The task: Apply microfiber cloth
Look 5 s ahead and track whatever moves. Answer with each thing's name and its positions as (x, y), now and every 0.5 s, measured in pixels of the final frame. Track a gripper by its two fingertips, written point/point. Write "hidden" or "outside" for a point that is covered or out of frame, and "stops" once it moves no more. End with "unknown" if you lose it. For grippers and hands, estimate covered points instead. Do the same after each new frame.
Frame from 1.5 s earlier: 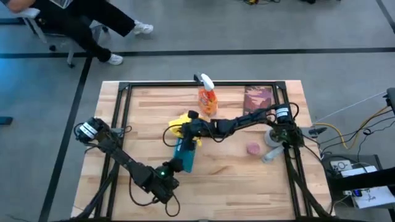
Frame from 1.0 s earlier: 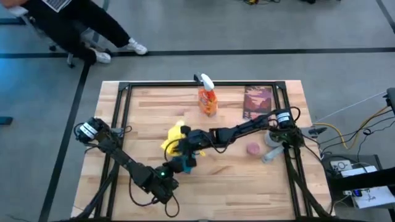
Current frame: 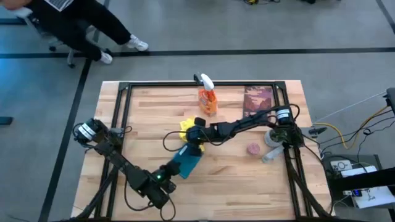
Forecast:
teal tablet with black screen: (186, 160) (184, 157) (181, 154) (179, 151) (179, 146) (179, 144) (179, 142) (181, 144) (183, 146) (184, 147) (186, 150)
yellow microfiber cloth: (191, 132) (195, 134) (199, 136) (202, 139) (203, 145) (196, 150) (189, 154) (193, 151) (194, 151) (199, 153) (200, 153)
left gripper: (179, 164)/(180, 167) (176, 160)/(178, 163) (173, 155)/(175, 159) (171, 152)/(173, 155) (170, 149)/(172, 152) (172, 149)/(174, 152) (173, 149)/(175, 152) (175, 150)/(177, 154) (176, 151)/(178, 154) (177, 152)/(179, 155) (178, 153)/(180, 156)
right gripper: (191, 140)/(193, 142) (191, 142)/(193, 145) (192, 145)/(193, 148) (192, 148)/(194, 151) (193, 151)/(194, 154) (185, 158)/(187, 161) (178, 164)/(180, 167) (183, 150)/(183, 153) (184, 152)/(185, 155) (188, 155)/(188, 158) (192, 157)/(191, 160)

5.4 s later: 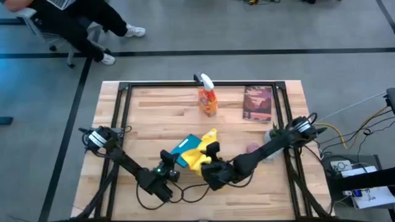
teal tablet with black screen: (187, 150) (189, 150) (190, 149) (193, 148) (196, 147) (198, 147) (205, 140) (215, 138) (216, 147) (218, 148) (212, 151)
yellow microfiber cloth: (201, 153) (202, 158) (203, 162) (202, 162) (202, 162) (202, 162) (202, 162) (202, 162) (202, 162) (196, 154) (193, 156)
left gripper: (179, 154)/(180, 157) (180, 153)/(181, 156) (181, 152)/(182, 155) (184, 152)/(185, 155) (186, 151)/(188, 154) (189, 151)/(190, 154) (187, 157)/(189, 163) (193, 160)/(194, 171) (201, 164)/(201, 174) (191, 162)/(191, 166) (194, 156)/(194, 160)
right gripper: (202, 162)/(201, 165) (198, 164)/(196, 167) (199, 160)/(197, 173) (207, 150)/(204, 161) (206, 149)/(205, 156) (206, 147)/(207, 151) (212, 141)/(214, 146) (222, 141)/(223, 145) (224, 150)/(225, 154) (226, 152)/(227, 155) (220, 154)/(221, 158)

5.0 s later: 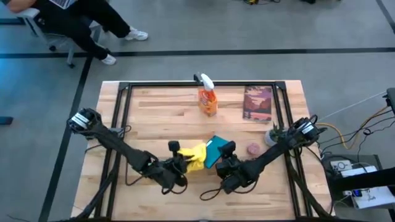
teal tablet with black screen: (212, 151) (209, 154) (210, 154) (208, 154) (206, 153) (207, 156) (211, 162) (209, 164) (204, 162) stops
yellow microfiber cloth: (193, 156) (196, 157) (187, 154) (186, 153) (185, 150) (179, 149) (176, 150) (180, 154) (185, 155) (186, 155) (182, 154)
left gripper: (194, 156)/(194, 160) (201, 158)/(199, 163) (191, 154)/(191, 158) (189, 153)/(189, 158) (186, 150)/(186, 155) (177, 147)/(179, 152) (174, 151)/(175, 154) (181, 158)/(181, 162) (185, 163)/(185, 167) (184, 163)/(184, 167) (181, 162)/(181, 165)
right gripper: (220, 154)/(221, 158) (217, 155)/(218, 159) (218, 155)/(219, 159) (216, 154)/(216, 158) (215, 151)/(216, 156) (217, 154)/(218, 158) (220, 160)/(221, 163) (218, 160)/(219, 164) (213, 157)/(214, 161) (211, 156)/(213, 159) (205, 158)/(207, 162)

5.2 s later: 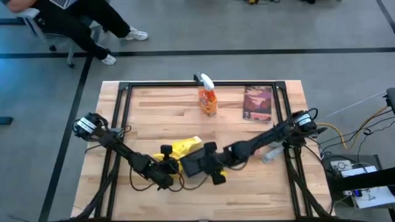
yellow microfiber cloth: (180, 153) (175, 147) (170, 140) (177, 143) (190, 151) (197, 155) (202, 155) (207, 158) (198, 166) (195, 162) (190, 173)
left gripper: (178, 160)/(179, 164) (175, 153)/(177, 157) (172, 146)/(174, 150) (179, 146)/(181, 150) (193, 150)/(194, 154) (201, 155)/(201, 160) (194, 158)/(194, 164) (182, 161)/(182, 168) (186, 157)/(184, 162) stops
right gripper: (201, 160)/(203, 163) (202, 161)/(204, 165) (202, 162)/(204, 166) (204, 160)/(205, 166) (207, 156)/(206, 166) (205, 153)/(201, 166) (205, 157)/(203, 162) (210, 158)/(208, 162) (198, 163)/(197, 167) (194, 158)/(193, 162) (190, 168)/(189, 172)

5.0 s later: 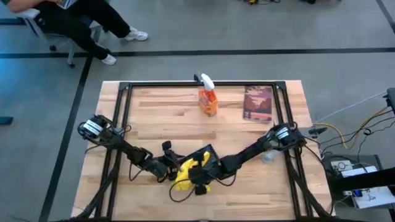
teal tablet with black screen: (200, 161) (198, 163) (195, 155) (192, 148) stops
yellow microfiber cloth: (190, 173) (187, 177) (193, 162) (200, 147) (194, 150) (193, 153) (200, 149) (205, 145) (199, 150) (195, 150) (195, 153)
right gripper: (190, 168)/(189, 172) (187, 171)/(187, 175) (193, 161)/(193, 164) (200, 150)/(198, 153) (193, 152)/(192, 156) (194, 156)/(193, 160) (201, 154)/(199, 157) (207, 151)/(204, 154) (200, 152)/(198, 155) (194, 150)/(193, 154) (193, 150)/(193, 154)

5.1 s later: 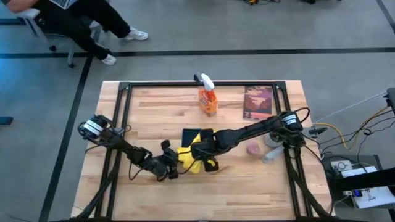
teal tablet with black screen: (192, 146) (192, 146) (192, 146) (192, 146) (192, 146) (192, 147) (195, 151) (199, 159) (199, 154) (198, 155) (200, 163)
yellow microfiber cloth: (195, 154) (199, 151) (200, 150) (201, 153) (199, 147) (199, 143) (200, 150) (200, 164) (205, 158) (204, 159) (197, 163)
right gripper: (193, 150)/(193, 154) (193, 152)/(192, 156) (195, 155)/(194, 158) (194, 157)/(194, 160) (192, 150)/(191, 154) (190, 146)/(190, 150) (192, 154)/(191, 157) (195, 165)/(194, 169) (202, 156)/(200, 159) (196, 156)/(194, 159) (186, 164)/(185, 167)

